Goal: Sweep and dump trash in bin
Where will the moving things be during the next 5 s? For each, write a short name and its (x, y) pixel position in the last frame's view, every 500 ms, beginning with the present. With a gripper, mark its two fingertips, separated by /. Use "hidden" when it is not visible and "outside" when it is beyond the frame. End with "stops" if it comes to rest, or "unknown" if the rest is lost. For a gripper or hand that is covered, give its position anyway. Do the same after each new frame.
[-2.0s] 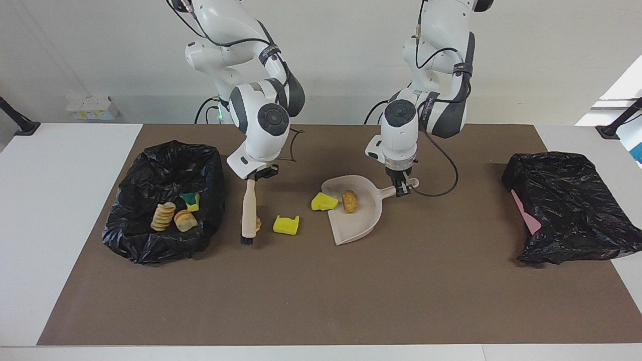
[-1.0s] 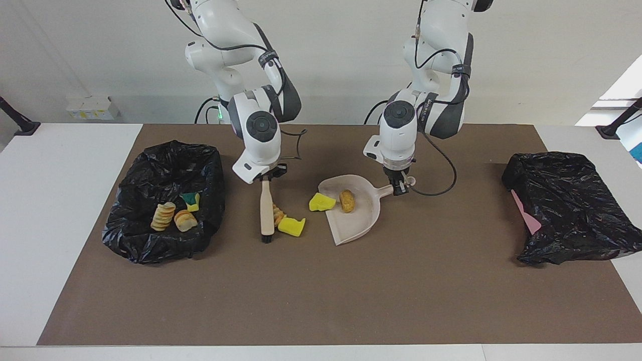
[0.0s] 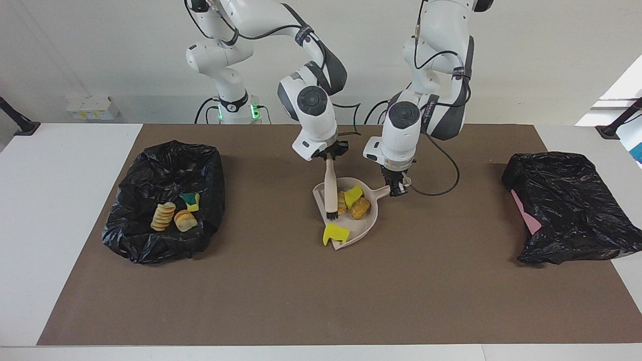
beige hand brush: (331, 187) (326, 169) (324, 155) (328, 140) (337, 130) stops
pale pink dustpan: (350, 210) (355, 213) (370, 218) (403, 216) (448, 205) (508, 190) (564, 183) (591, 183) (609, 181) (621, 171) (576, 177)
yellow sponge piece: (336, 234) (342, 237) (358, 240) (394, 238) (444, 224) (507, 207) (564, 199) (581, 203) (569, 220) (575, 224) (575, 224)
yellow sponge piece: (352, 196) (355, 200) (370, 205) (402, 204) (446, 191) (505, 177) (558, 169) (577, 169) (574, 177) (572, 183) (574, 183)
brown bread roll: (360, 208) (366, 211) (382, 218) (414, 219) (459, 207) (520, 191) (577, 181) (592, 184) (555, 202) stops
small striped croissant: (339, 203) (337, 203) (351, 206) (381, 203) (424, 190) (482, 177) (534, 171) (551, 176) (537, 186) (537, 186) hidden
robot's left gripper: (388, 188)/(392, 195) (392, 190)/(396, 197) (409, 200)/(413, 207) (443, 209)/(448, 217) (493, 191)/(498, 200) (558, 174)/(564, 182) (622, 157)/(630, 165) outside outside outside outside
robot's right gripper: (326, 159)/(333, 158) (321, 140)/(329, 140) (315, 128)/(323, 127) (326, 113)/(332, 113) (334, 110)/(340, 110) (330, 115)/(336, 115) (332, 117)/(338, 117) (327, 117)/(349, 117) (306, 117)/(332, 121) (240, 123)/(270, 126) (198, 119)/(231, 128)

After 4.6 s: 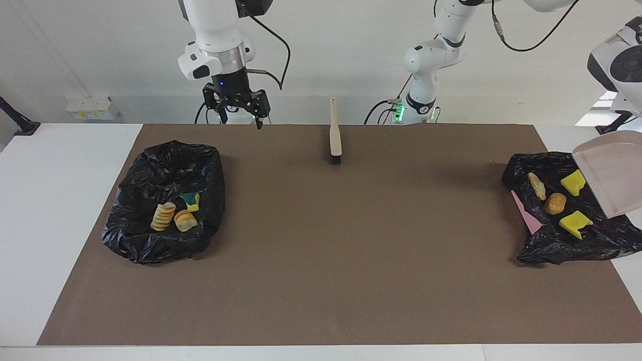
pale pink dustpan: (614, 171) (561, 180) (507, 189) (448, 201) (396, 205) (356, 208) (336, 210) stops
robot's left gripper: outside (627, 143)/(633, 152) (559, 155)/(567, 163) (480, 163)/(488, 169) (411, 158)/(420, 162) (362, 166)/(371, 168) (332, 171)/(342, 172) (347, 176)/(375, 176) (404, 196)/(432, 194) (461, 197)/(493, 198) (497, 166)/(530, 166)
robot's right gripper: (226, 122)/(258, 127) (187, 121)/(220, 129) (175, 122)/(209, 131) (167, 122)/(200, 132) stops

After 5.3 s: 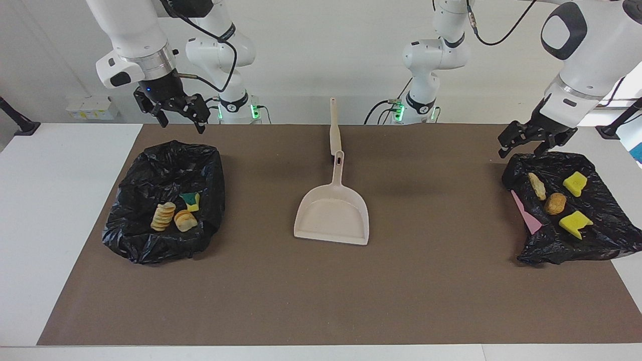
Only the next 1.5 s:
robot's left gripper: (504, 156)/(537, 155) (504, 138)/(538, 137) (505, 132)/(540, 131) (504, 132)/(539, 131)

